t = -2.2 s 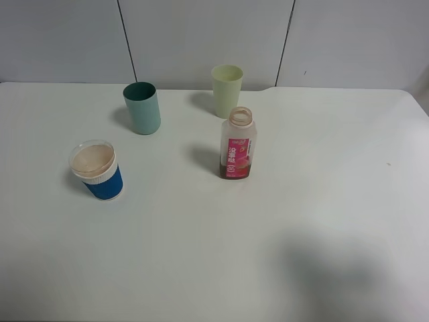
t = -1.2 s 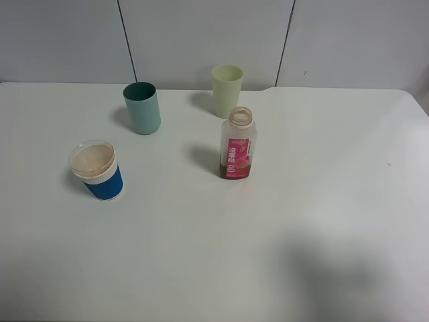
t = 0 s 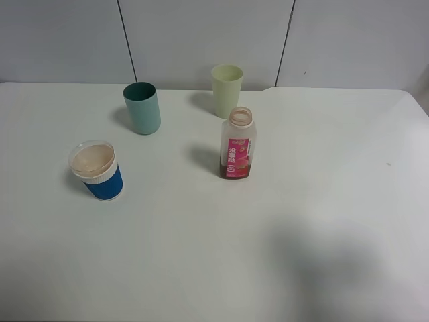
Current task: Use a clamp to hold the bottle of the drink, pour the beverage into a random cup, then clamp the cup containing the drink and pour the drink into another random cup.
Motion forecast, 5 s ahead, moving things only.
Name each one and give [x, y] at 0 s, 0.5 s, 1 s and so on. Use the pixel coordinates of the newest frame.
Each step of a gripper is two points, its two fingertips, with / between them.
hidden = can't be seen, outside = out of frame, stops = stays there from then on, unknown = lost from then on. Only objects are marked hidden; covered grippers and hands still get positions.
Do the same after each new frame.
black robot gripper: outside outside outside outside outside outside [414, 96]/[415, 93] [396, 102]/[398, 98] [362, 113]/[364, 110] [332, 121]/[335, 117] [313, 118]/[317, 114]

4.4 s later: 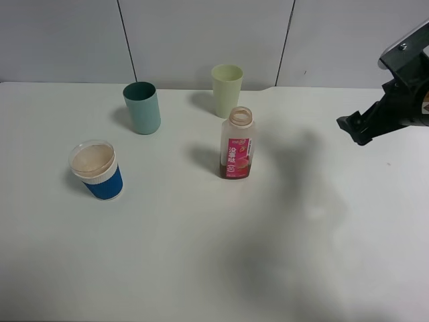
black robot gripper: [337, 121]/[340, 118] [318, 119]/[322, 115] [299, 116]/[303, 112] [288, 130]/[297, 121] [277, 146]/[302, 113] [272, 151]/[292, 115] [262, 157]/[280, 121] [252, 162]/[268, 126] [243, 167]/[256, 132] [235, 170]/[250, 133] [231, 172]/[245, 135]

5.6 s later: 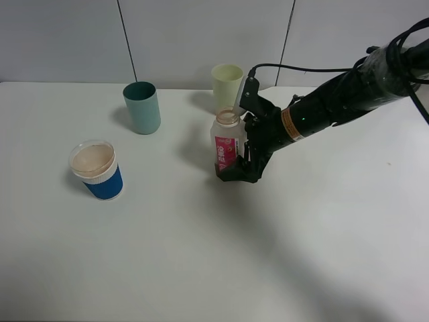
clear drink bottle with pink label: [229, 144] [225, 143] [222, 139] [222, 128] [222, 117] [227, 95] [242, 71] [254, 59] [261, 54] [271, 50] [281, 46]
black robot gripper: [218, 174]/[232, 138] [214, 167]/[227, 137] [211, 158]/[224, 134] [210, 147]/[223, 123] [208, 136]/[222, 113] [211, 114]/[227, 93] [224, 88]/[242, 70] [235, 80]/[253, 61] [239, 80]/[258, 58] [247, 77]/[267, 54] [256, 75]/[276, 51]

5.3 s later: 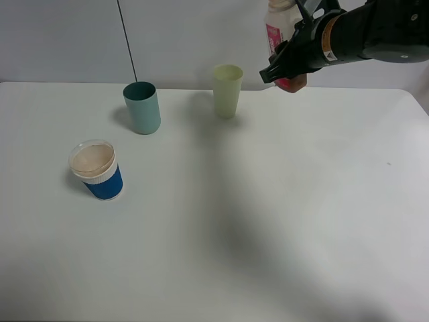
clear drink bottle with pink label: [286, 44] [289, 45] [271, 47] [252, 50] [267, 51] [292, 48] [298, 44] [299, 40] [300, 36] [295, 34] [286, 33]
black robot gripper: [260, 74]/[282, 49] [261, 74]/[285, 49] [247, 81]/[268, 53] [229, 88]/[251, 56] [244, 87]/[266, 57] [266, 82]/[290, 53] [272, 75]/[296, 48] [273, 68]/[297, 43] [274, 62]/[298, 38] [270, 62]/[294, 37] [263, 63]/[285, 36]

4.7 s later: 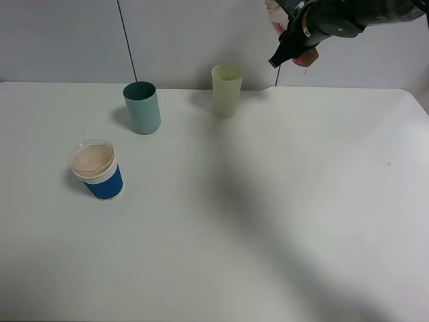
clear drink bottle with pink label: [292, 33] [281, 34] [269, 35] [256, 37] [238, 43] [223, 49] [200, 55] [172, 65] [162, 82] [164, 104] [151, 108]
black robot gripper: [269, 62]/[292, 36] [258, 64]/[281, 37] [248, 65]/[270, 37] [236, 68]/[257, 38] [218, 75]/[239, 43] [203, 82]/[224, 48] [182, 92]/[202, 54] [158, 106]/[176, 63] [154, 125]/[167, 78] [163, 146]/[169, 96] [158, 155]/[159, 99]

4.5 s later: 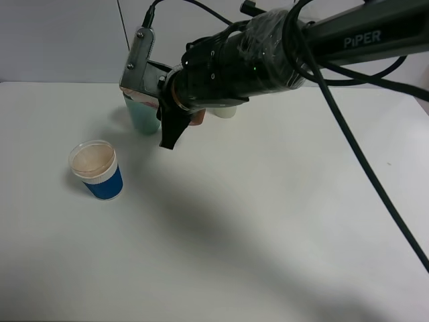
clear drink bottle with pink label: [164, 104] [150, 108] [140, 107] [133, 102] [133, 104] [136, 111] [137, 116] [130, 114] stops
black robot gripper: [163, 146]/[169, 96] [158, 155]/[158, 99] [153, 157]/[150, 98] [146, 153]/[143, 94] [148, 155]/[142, 95] [154, 161]/[144, 101] [158, 166]/[144, 104] [154, 164]/[137, 101] [155, 163]/[135, 99] [156, 163]/[132, 100] [156, 162]/[130, 100]

